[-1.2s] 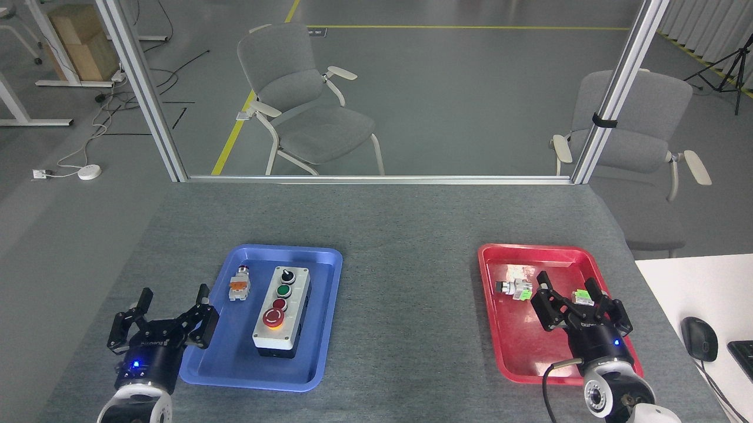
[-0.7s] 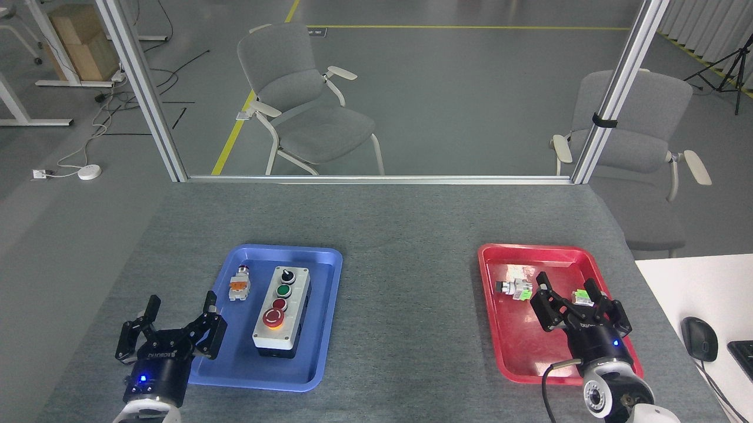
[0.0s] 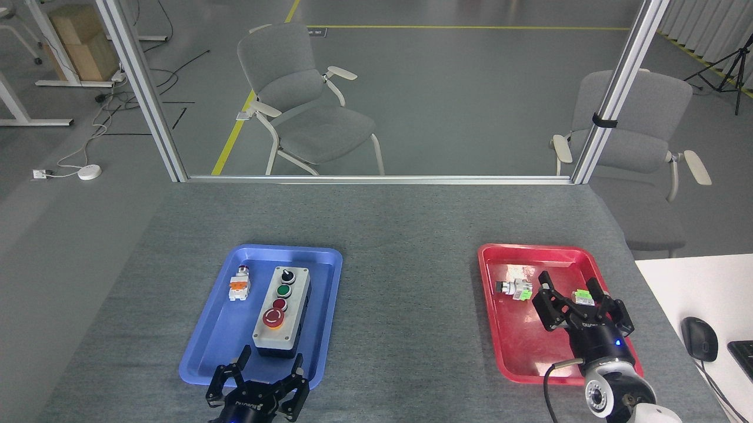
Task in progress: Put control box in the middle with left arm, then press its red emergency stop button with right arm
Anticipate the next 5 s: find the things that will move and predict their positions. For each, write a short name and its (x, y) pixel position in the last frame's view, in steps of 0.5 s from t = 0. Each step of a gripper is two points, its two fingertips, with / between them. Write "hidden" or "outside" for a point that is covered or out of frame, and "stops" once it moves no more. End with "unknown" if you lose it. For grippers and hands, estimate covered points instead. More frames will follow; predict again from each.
grey control box with buttons: (282, 310) (282, 310) (282, 310) (282, 310) (283, 308) (284, 302) (299, 281) (355, 287) (399, 308) (409, 316) (406, 322)
robot's left gripper: (248, 347)/(295, 353) (245, 340)/(291, 342) (243, 336)/(289, 337) (254, 328)/(298, 328) (258, 317)/(301, 318) (280, 313)/(280, 313) (280, 279)/(280, 279) (355, 298)/(355, 298) (395, 314)/(395, 314) (384, 318)/(417, 335) (376, 324)/(416, 344)

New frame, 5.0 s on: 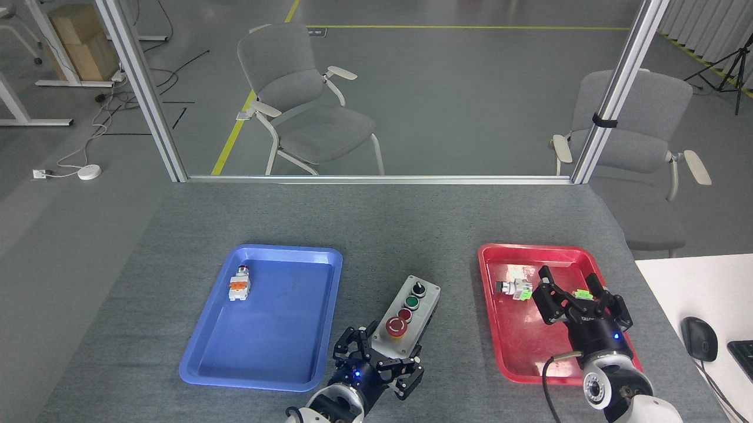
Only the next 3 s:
robot's left gripper: (377, 323)/(417, 343) (272, 336)/(317, 354) (162, 282)/(213, 278) (180, 273)/(229, 267) (185, 271)/(232, 265) (215, 306)/(262, 303) (228, 320)/(274, 318)
robot's right gripper: (587, 274)/(544, 269) (562, 251)/(562, 251) (426, 264)/(426, 264) (394, 306)/(394, 306) (391, 316)/(391, 316) (430, 270)/(392, 277) (540, 246)/(501, 240)

